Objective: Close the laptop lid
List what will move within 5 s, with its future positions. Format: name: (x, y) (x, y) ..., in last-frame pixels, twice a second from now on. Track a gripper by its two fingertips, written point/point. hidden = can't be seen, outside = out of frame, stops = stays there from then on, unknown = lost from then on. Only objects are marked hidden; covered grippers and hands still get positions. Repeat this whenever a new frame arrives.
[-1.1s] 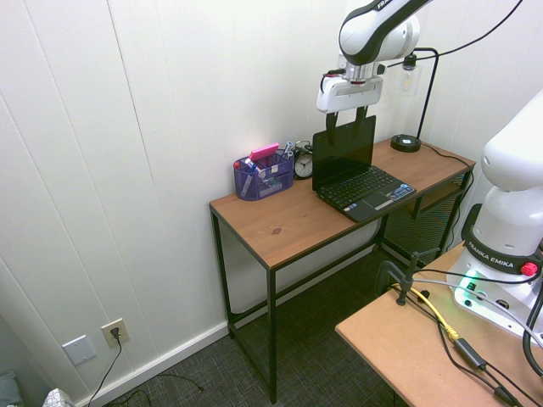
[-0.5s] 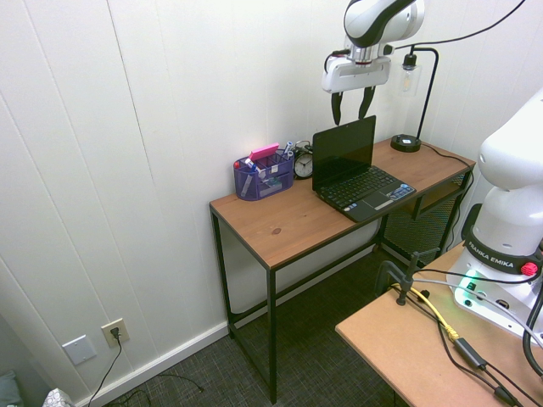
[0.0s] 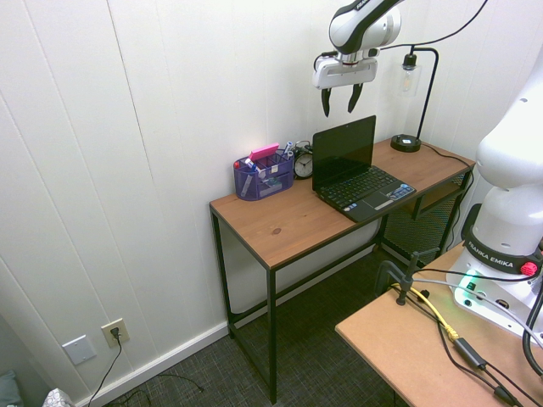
black laptop: (356, 172) (356, 172) (356, 172) (356, 172) (356, 173) (357, 173) (360, 177) (364, 185) (366, 189) stops
robot gripper: (327, 116)/(350, 112) (329, 122)/(347, 118) (332, 127)/(345, 124) (335, 132)/(343, 130) (341, 134)/(346, 132) (347, 136)/(349, 135) (355, 145)/(358, 144) (363, 162)/(365, 161) (367, 175)/(369, 174) (369, 184)/(371, 183) (371, 188)/(373, 187)

